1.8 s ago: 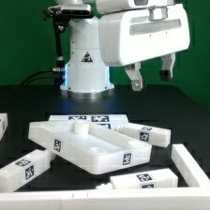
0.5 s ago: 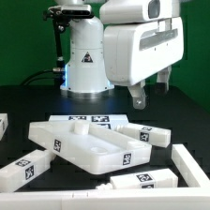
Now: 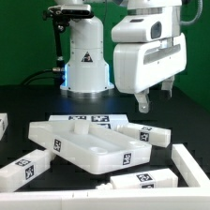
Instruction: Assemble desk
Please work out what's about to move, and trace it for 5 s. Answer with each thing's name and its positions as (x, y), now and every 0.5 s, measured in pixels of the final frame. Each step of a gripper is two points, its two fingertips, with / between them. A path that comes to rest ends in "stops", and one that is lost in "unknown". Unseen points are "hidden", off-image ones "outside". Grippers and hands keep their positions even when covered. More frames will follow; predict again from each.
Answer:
white desk leg: (144, 134) (144, 134) (144, 134) (144, 134) (150, 133) (155, 131) (163, 130) (167, 129) stops
gripper: (148, 111)/(164, 101) (149, 110)/(165, 101) (147, 132)/(162, 124) (151, 139)/(166, 129) (155, 138)/(163, 132) (155, 136)/(166, 133) (166, 134)/(177, 131) (162, 135)/(184, 129) (154, 125)/(181, 117) (157, 124)/(184, 115) (163, 139)/(192, 124)

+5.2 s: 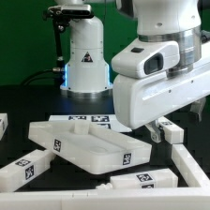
white desk top: (89, 144) (89, 144) (89, 144) (89, 144) (89, 144) (89, 144) (89, 144) (89, 144) (87, 143) (79, 139) (75, 136)
white desk leg: (140, 183) (140, 183) (140, 183) (140, 183) (140, 183) (140, 183) (140, 183) (136, 181) (128, 179) (134, 170) (139, 159)
gripper: (162, 139)/(191, 124) (177, 166)/(197, 146) (173, 173)/(187, 152) (183, 181)/(186, 159) (173, 187)/(170, 168) (174, 187)/(171, 170) (173, 186)/(171, 169) (162, 186)/(161, 169) (156, 188)/(157, 173) (165, 181)/(164, 173) (162, 163)/(169, 157)

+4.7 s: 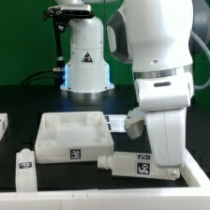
white desk top: (74, 136) (76, 136) stops
white desk leg: (140, 165) (139, 155) (140, 143) (145, 129) (145, 121) (140, 120) (135, 126) (135, 128) stops
gripper: (174, 175)/(174, 167) (156, 162)/(164, 156) (161, 148)/(172, 143) (159, 142)/(171, 138) (148, 127)/(161, 124) (140, 129)/(154, 127) (134, 138)/(146, 136) (123, 134)/(151, 130) (120, 123)/(150, 117) (90, 119)/(121, 115) (81, 120)/(112, 115)

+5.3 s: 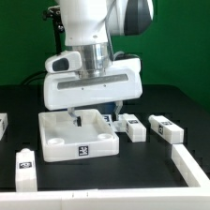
white desk top: (77, 136) (77, 136) (77, 136) (79, 136) (84, 136) (97, 130) (112, 133) (126, 136) (131, 154) (118, 164) (121, 170)
white desk leg: (135, 128) (136, 128) (140, 127) (141, 127) (141, 127) (141, 127) hidden hidden hidden (141, 127) (141, 127)
gripper: (81, 126)/(111, 121) (89, 130)/(117, 127) (98, 132)/(124, 127) (102, 131)/(120, 128) (112, 127)/(114, 127) (121, 121)/(123, 120) (128, 119)/(128, 118) (123, 121)/(123, 120) (125, 132)/(124, 131) (117, 141)/(116, 139) (121, 151)/(120, 149)

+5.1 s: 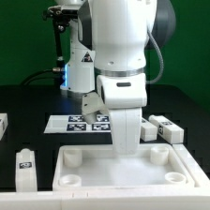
white desk leg: (167, 129) (167, 129) (167, 129) (167, 129) (167, 129) (167, 129) (167, 129) (167, 129) (168, 126) (172, 119) (177, 109)
gripper: (121, 152)/(120, 149) (127, 144)/(127, 132) (137, 132)/(148, 119) (153, 122)/(181, 117) (168, 122)/(197, 118) (168, 124)/(195, 119) (171, 129)/(197, 126) (166, 132)/(192, 130) (168, 134)/(188, 132) (175, 119)/(187, 118) (178, 108)/(191, 107)

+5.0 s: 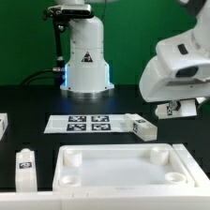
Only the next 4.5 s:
white desk leg: (177, 109) (182, 95) (187, 103) (177, 119) (183, 129) (180, 138) (180, 145) (181, 146) (184, 145) (184, 145)
gripper: (178, 108)/(191, 107) (178, 87)/(194, 83) (182, 85)/(200, 82) (171, 89)/(190, 87) (176, 104)/(194, 102) (173, 112)/(190, 109) (173, 120)/(190, 118) (172, 121)/(190, 119) (167, 126)/(208, 117) (166, 128)/(205, 119)

